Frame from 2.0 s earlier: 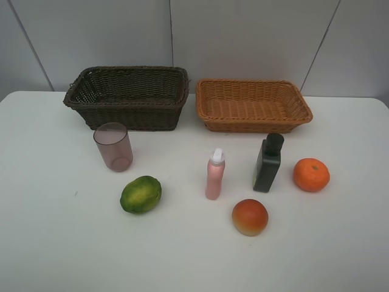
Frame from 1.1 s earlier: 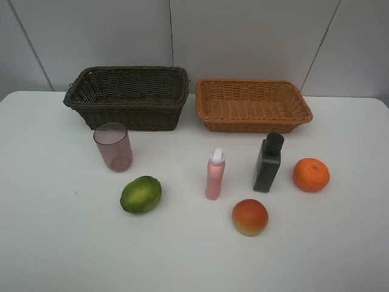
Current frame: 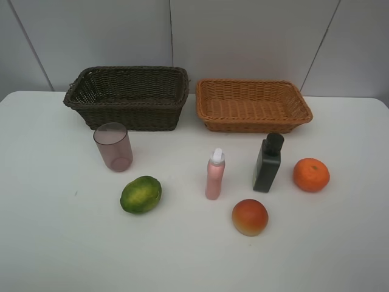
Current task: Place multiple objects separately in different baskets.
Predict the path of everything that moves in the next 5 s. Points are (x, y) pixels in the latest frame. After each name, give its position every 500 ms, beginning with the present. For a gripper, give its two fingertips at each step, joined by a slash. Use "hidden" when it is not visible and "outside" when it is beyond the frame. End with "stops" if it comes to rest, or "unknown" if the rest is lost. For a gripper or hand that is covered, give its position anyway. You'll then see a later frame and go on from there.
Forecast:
dark green bottle: (268, 163) (268, 163) (268, 163) (268, 163) (268, 163) (268, 163) (271, 163) (271, 163) (236, 131) (197, 95) (157, 59)
black robot gripper: outside outside outside (258, 132)/(309, 133) (251, 148)/(296, 148) (255, 161)/(287, 160) (259, 161)/(283, 160) (260, 161)/(282, 160) (225, 132)/(246, 130) (186, 99)/(206, 96) (147, 65)/(165, 62)

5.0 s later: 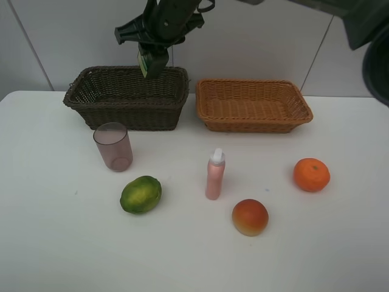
dark green bottle: (154, 56) (151, 69) (148, 84) (146, 93) (144, 97) stops
orange: (311, 175) (311, 175) (311, 175) (311, 175) (311, 175) (311, 175) (311, 175) (311, 175) (312, 176) (312, 176) (305, 132)
black robot gripper: (143, 63)/(162, 60) (142, 74)/(160, 71) (142, 86)/(159, 83) (165, 93)/(189, 90) (211, 97)/(248, 92) (269, 120)/(313, 118) (291, 151)/(336, 154) (288, 165)/(331, 169) (290, 171)/(331, 172) (292, 176)/(330, 176) (284, 135)/(322, 132)

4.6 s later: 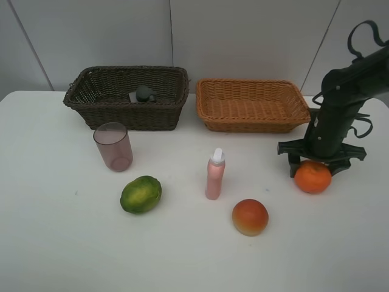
orange: (312, 176) (304, 126) (291, 97) (269, 100) (252, 104) (249, 105) (246, 104) (246, 103) hidden hidden hidden
black robot gripper: (292, 177)/(330, 176) (283, 129)/(321, 126) (270, 101)/(307, 97) (251, 102)/(283, 99) (239, 101)/(270, 98) (230, 99)/(268, 98) (216, 98)/(261, 100) (206, 128)/(254, 124) (204, 140)/(258, 138) (197, 163)/(249, 161) (200, 174)/(236, 173)

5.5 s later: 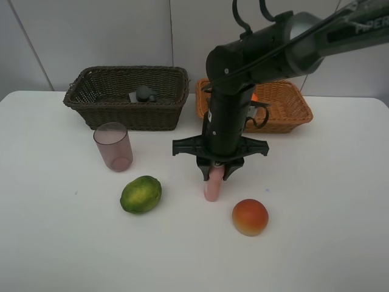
pink bottle with white cap: (215, 176) (208, 148) (179, 74) (154, 59) (156, 74) (167, 76) (170, 91) (166, 100) stops
black robot gripper: (205, 181)/(224, 180) (199, 153)/(218, 149) (171, 77)/(189, 73) (147, 61)/(164, 58) (150, 75)/(165, 72) (160, 77)/(175, 74) (164, 82)/(188, 79) (173, 92)/(209, 81) (202, 134)/(234, 106) (231, 182)/(253, 151) (243, 202)/(260, 173)

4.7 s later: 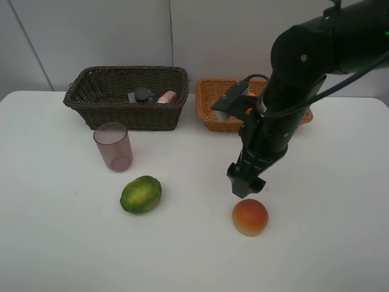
red-yellow peach: (250, 217) (250, 217) (250, 217) (249, 217) (249, 217) (249, 217) (248, 216) (247, 215) (242, 185) (250, 135) (268, 85)
black robot gripper: (239, 197)/(258, 165) (245, 205)/(261, 177) (267, 227)/(261, 196) (262, 227)/(258, 197) (259, 233)/(257, 202) (255, 239)/(257, 207) (256, 242)/(255, 210) (256, 242)/(254, 209) (240, 203)/(251, 180) (238, 145)/(262, 130) (255, 89)/(284, 80)

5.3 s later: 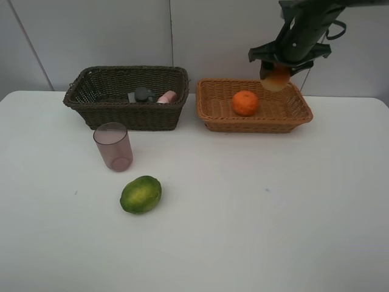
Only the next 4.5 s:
red-yellow peach: (275, 77) (271, 94) (273, 103) (274, 107) stops
black robot gripper: (263, 79)/(290, 74) (260, 95)/(286, 93) (253, 107)/(281, 101) (233, 121)/(261, 104) (205, 150)/(224, 125) (174, 181)/(185, 155) (151, 204)/(160, 176) (149, 214)/(149, 186) (154, 217)/(146, 188) (158, 217)/(145, 190)

